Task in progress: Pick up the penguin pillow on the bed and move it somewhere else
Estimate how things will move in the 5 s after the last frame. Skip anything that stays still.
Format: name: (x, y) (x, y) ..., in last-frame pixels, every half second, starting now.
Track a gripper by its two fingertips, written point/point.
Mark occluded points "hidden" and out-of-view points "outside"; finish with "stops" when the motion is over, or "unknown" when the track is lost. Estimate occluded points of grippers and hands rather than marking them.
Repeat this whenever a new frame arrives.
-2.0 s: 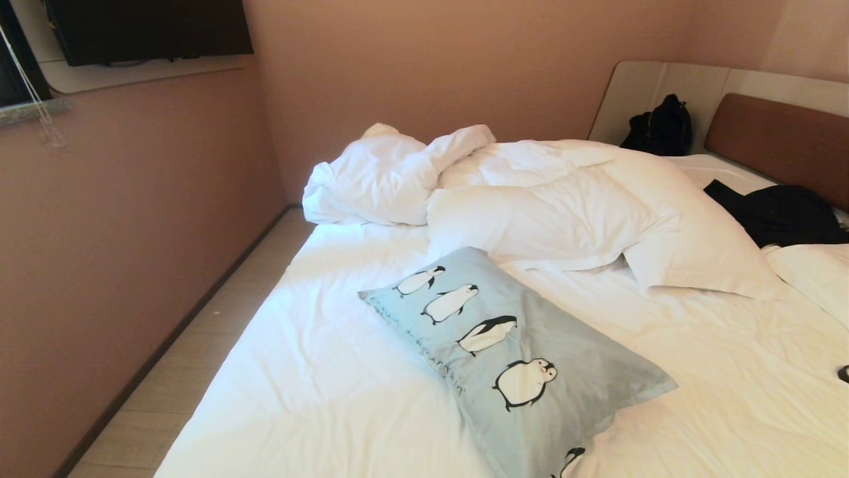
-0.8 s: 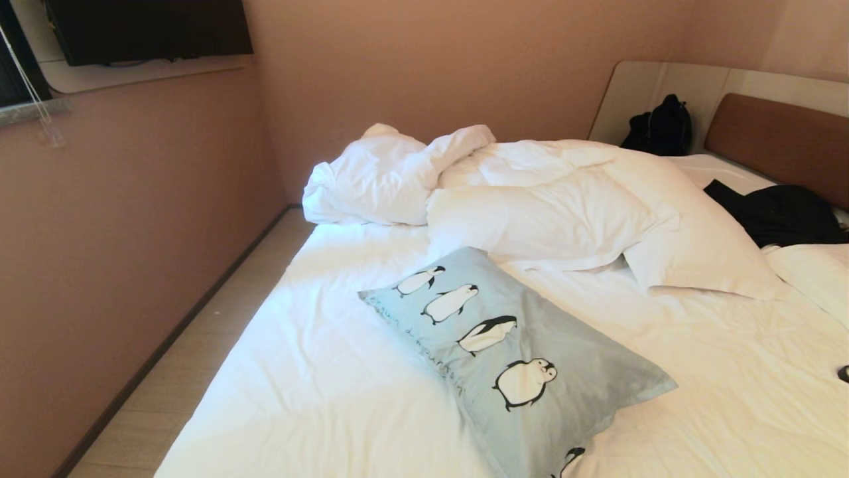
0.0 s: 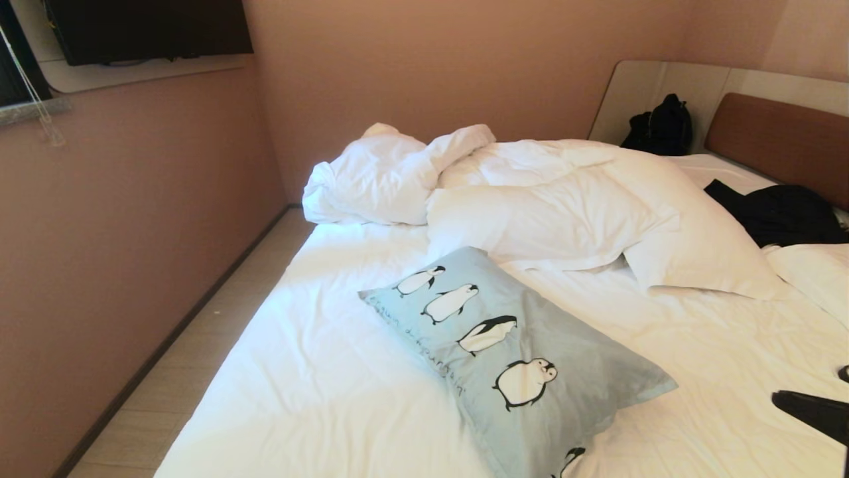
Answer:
robot's right gripper: (765, 383)/(765, 383) (649, 297)/(649, 297) (576, 285)/(582, 284) (545, 321)/(572, 308) (540, 349)/(569, 323) (530, 365)/(560, 334) (525, 380)/(555, 349) (524, 392)/(553, 362) (523, 397)/(552, 367) (530, 393)/(547, 375) (538, 381)/(538, 380)

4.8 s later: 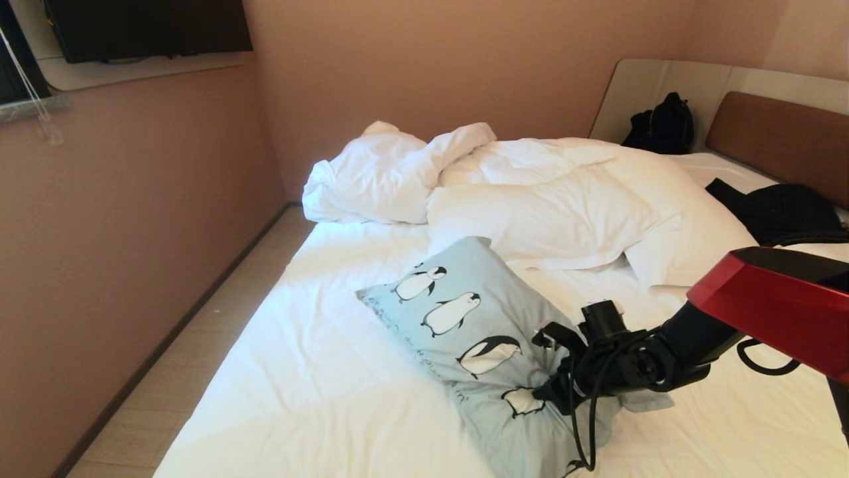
blue penguin pillow: (515, 361) (513, 354) (515, 344) (531, 333) (565, 313) (629, 278) (675, 252) (699, 247) stops
robot's right gripper: (535, 387)/(542, 379) (537, 371)/(537, 370) (533, 333)/(534, 333) (539, 300)/(539, 300) (558, 263)/(558, 263) (627, 214)/(627, 214) (685, 179)/(686, 179) (714, 173)/(714, 173) stops

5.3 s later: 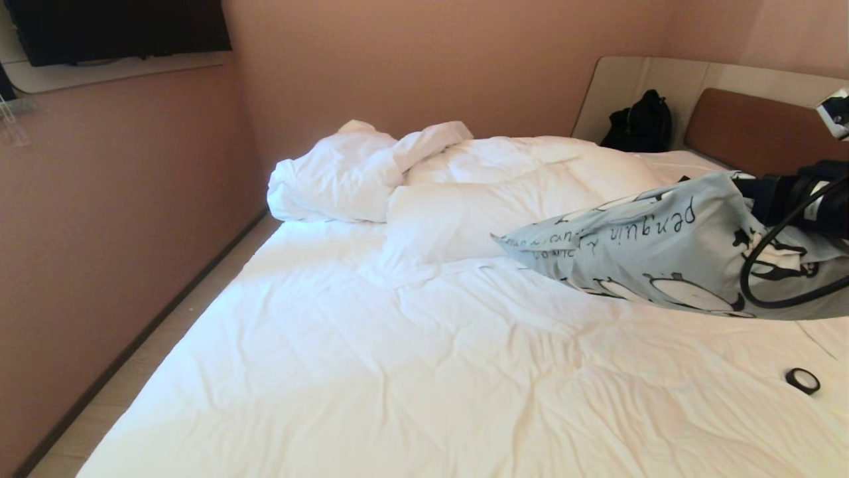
blue penguin pillow: (702, 247) (702, 247) (702, 247) (703, 247) (705, 248) (707, 248) (730, 243) (760, 236) (781, 238) (784, 243) (783, 255)
robot's right gripper: (717, 173)/(717, 173) (717, 173)/(718, 173) (717, 173)/(717, 173) (717, 173)/(717, 173) (717, 173)/(717, 173) (716, 175)/(717, 175) (742, 173)/(743, 173) (797, 171)/(797, 171) outside (829, 186)/(829, 186) (819, 180)/(820, 180)

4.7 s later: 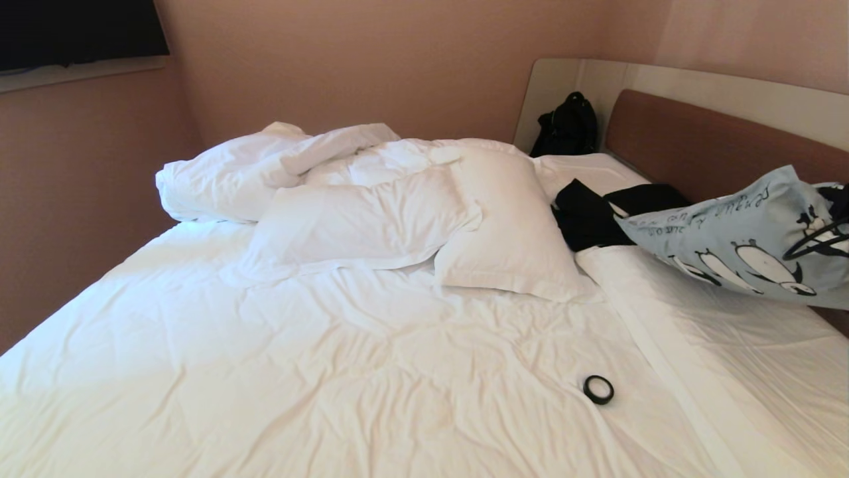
blue penguin pillow: (783, 240) (783, 268) (783, 295) (784, 322) (780, 328) (775, 331) stops
robot's right gripper: (822, 179)/(823, 179) (838, 205)/(838, 205) outside outside (848, 357)/outside outside outside (764, 266)/(764, 265) (838, 291)/(838, 291) outside outside

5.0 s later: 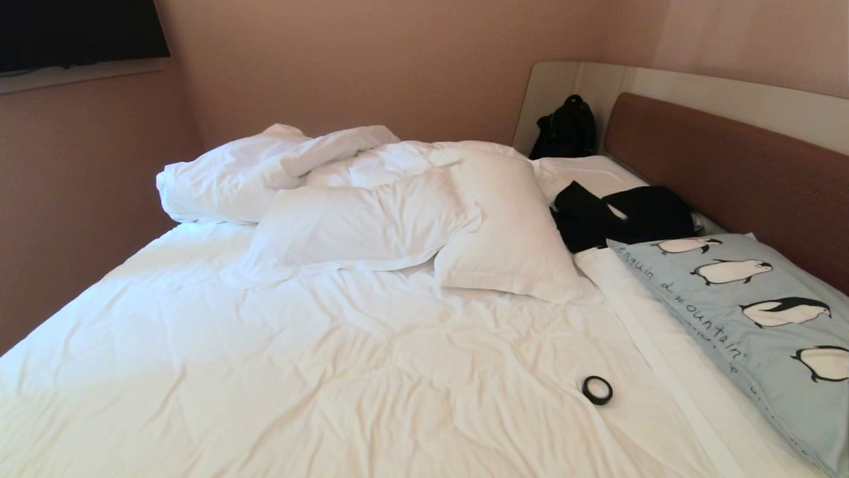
blue penguin pillow: (771, 335) (771, 335) (771, 335) (771, 335) (771, 335) (771, 335) (771, 335) (771, 335) (771, 335) (754, 316) (750, 309)
robot's right gripper: outside (774, 328)/(774, 328) outside outside outside outside outside outside outside stops

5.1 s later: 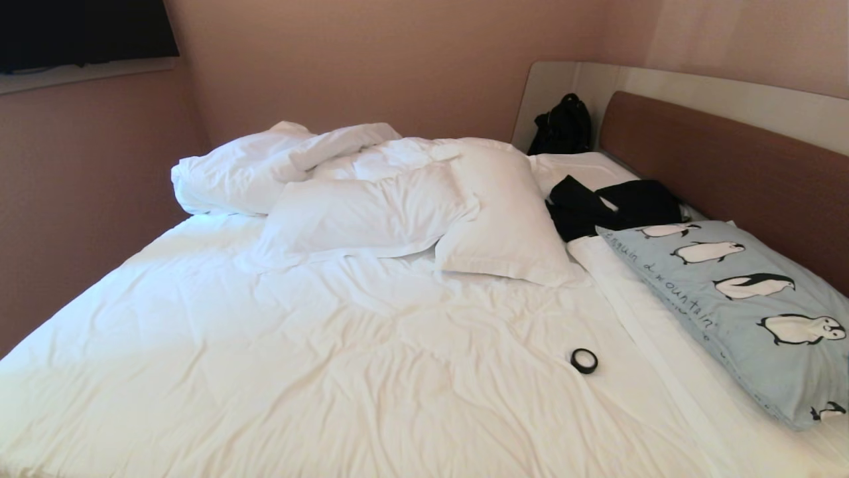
robot's right gripper: outside outside outside outside (792, 317)/(792, 317) (773, 222)/(773, 222) (791, 226)/(791, 226) (802, 231)/(821, 236) (820, 256)/outside (792, 288)/(846, 299) (761, 319)/(814, 333)

